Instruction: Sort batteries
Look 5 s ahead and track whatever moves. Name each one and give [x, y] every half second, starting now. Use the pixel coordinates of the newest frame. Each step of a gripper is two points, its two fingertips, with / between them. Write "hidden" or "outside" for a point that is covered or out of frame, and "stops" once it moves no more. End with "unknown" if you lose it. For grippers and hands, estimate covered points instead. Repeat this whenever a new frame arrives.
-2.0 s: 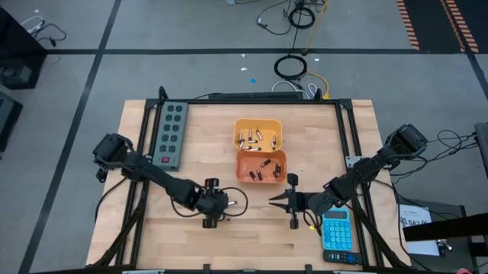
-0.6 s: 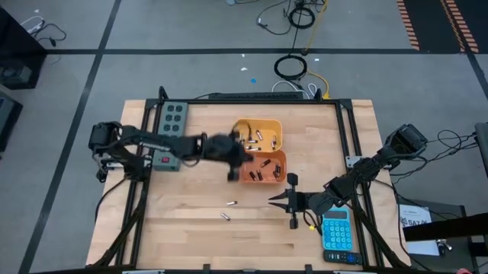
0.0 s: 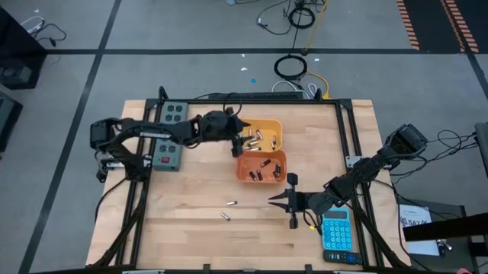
silver battery: [232, 203] [232, 203] [232, 203] hidden hidden hidden [252, 136] [245, 136] stops
robot's left gripper: [251, 126]/[254, 137] [236, 185]/[236, 195] [237, 193]/[238, 203] [234, 200]/[234, 206] [237, 201]/[237, 202] [261, 165]/[261, 166] [254, 128]/[257, 133] [238, 183]/[236, 192] [233, 213]/[230, 222] [230, 216]/[228, 225] [227, 220]/[227, 221]

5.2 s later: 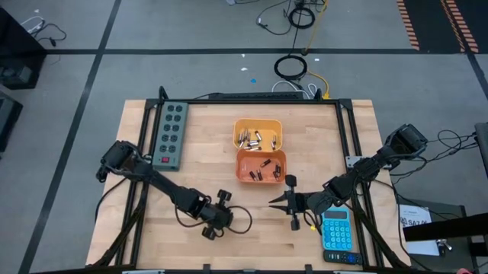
robot's left gripper: [229, 216]/[229, 217] [230, 197]/[230, 198] [211, 205]/[206, 213] [209, 199]/[205, 207] [205, 205]/[205, 206] [209, 200]/[208, 200] [215, 188]/[215, 189] [233, 147]/[233, 148] [248, 126]/[247, 133] [241, 131]/[242, 140] [219, 147]/[221, 156]
robot's right gripper: [269, 205]/[269, 203] [269, 205]/[269, 203] [269, 205]/[269, 202] [269, 205]/[269, 202] [269, 205]/[269, 203] [269, 205]/[269, 203] [269, 205]/[269, 202] [269, 204]/[269, 201] [269, 204]/[269, 201] [270, 196]/[270, 194] [285, 164]/[285, 164]

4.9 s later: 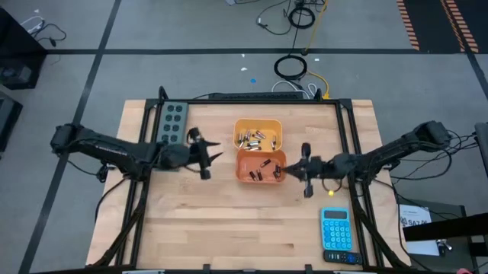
robot's left gripper: [221, 143]/[223, 152] [207, 154]/[210, 162] [195, 158]/[197, 166] [197, 174]/[197, 183] [193, 180]/[191, 188] [190, 172]/[189, 177] [189, 170]/[189, 172] stops
robot's right gripper: [281, 172]/[281, 172] [296, 151]/[296, 151] [310, 141]/[310, 141] [316, 131]/[316, 131] [316, 131]/[316, 131] [316, 131]/[316, 131] [315, 132]/[315, 132] [305, 142]/[305, 142] [305, 145]/[305, 145] [310, 141]/[310, 141] [307, 150]/[307, 150]

